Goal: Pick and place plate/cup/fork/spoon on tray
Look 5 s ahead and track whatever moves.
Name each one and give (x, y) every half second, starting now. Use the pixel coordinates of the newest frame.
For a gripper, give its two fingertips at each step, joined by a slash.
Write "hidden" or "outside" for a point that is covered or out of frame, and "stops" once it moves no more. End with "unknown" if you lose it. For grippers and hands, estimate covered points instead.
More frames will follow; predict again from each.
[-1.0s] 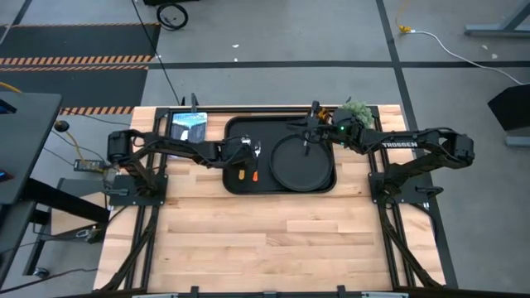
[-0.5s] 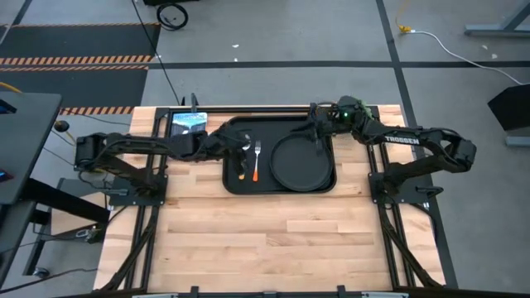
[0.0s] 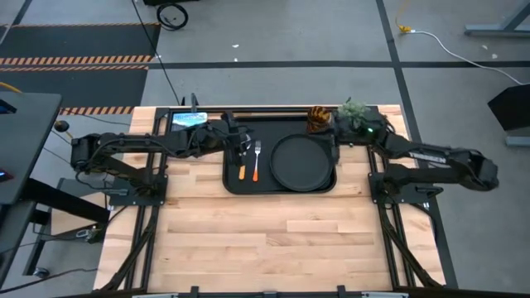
robot's left gripper: (254, 132)/(256, 138) (248, 134)/(249, 139) (221, 140)/(222, 145) (200, 147)/(200, 151) (200, 161)/(199, 166) (198, 167)/(197, 172) stops
robot's right gripper: (306, 135)/(306, 133) (327, 141)/(327, 139) (331, 144)/(331, 142) (329, 148)/(329, 146) (332, 138)/(332, 136) stops

